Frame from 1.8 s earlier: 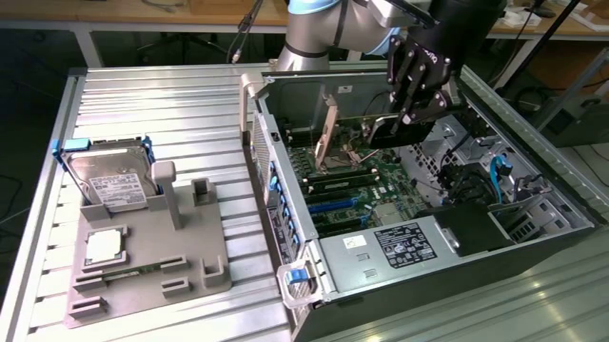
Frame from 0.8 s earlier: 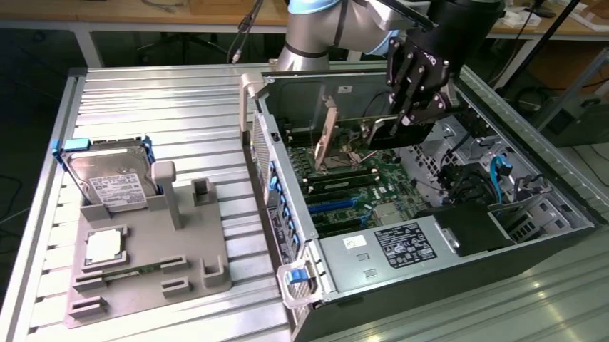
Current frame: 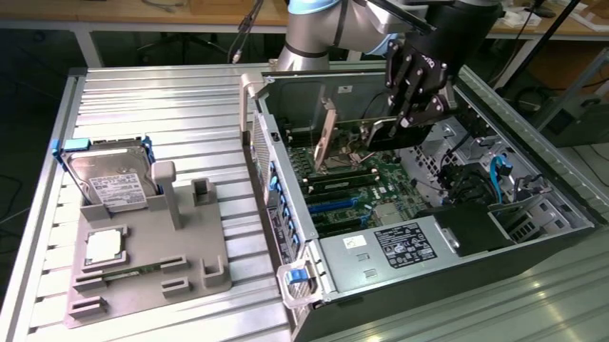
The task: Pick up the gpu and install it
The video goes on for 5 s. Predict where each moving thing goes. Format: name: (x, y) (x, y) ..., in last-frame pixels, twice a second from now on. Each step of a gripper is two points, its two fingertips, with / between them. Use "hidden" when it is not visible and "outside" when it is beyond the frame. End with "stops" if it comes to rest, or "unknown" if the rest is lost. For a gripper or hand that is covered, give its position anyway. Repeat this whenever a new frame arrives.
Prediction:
graphics card with metal bracket: (370, 142) (369, 144) (368, 145) (367, 146) (366, 146) (364, 149) (361, 153) (359, 157) (356, 162) (353, 167) (348, 174)
gripper: (390, 123)/(395, 132) (388, 127)/(393, 136) (387, 128)/(392, 137) (387, 128)/(392, 137) (387, 128)/(392, 137) (383, 131)/(388, 140) (380, 136)/(385, 145) (378, 141)/(383, 150) (376, 145)/(380, 154) (372, 151)/(377, 160) (361, 161)/(364, 169)

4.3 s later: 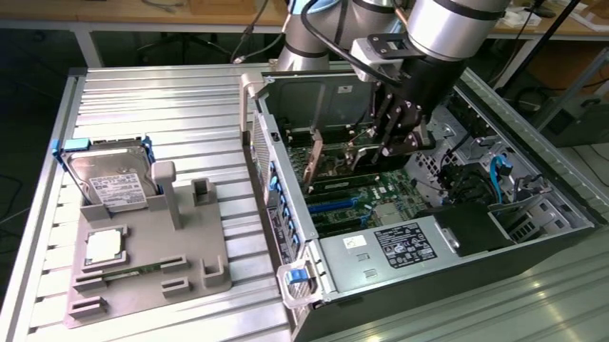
graphics card with metal bracket: (355, 164) (350, 171) (344, 178) (339, 185) (336, 189) (337, 191) (337, 191) (336, 192) stops
gripper: (374, 149)/(378, 158) (368, 156)/(372, 165) (352, 171)/(356, 179) (347, 176)/(350, 184) (346, 176)/(350, 184) (348, 178)/(351, 187) (348, 179)/(351, 187) (347, 180)/(350, 189) (346, 182)/(349, 190) stops

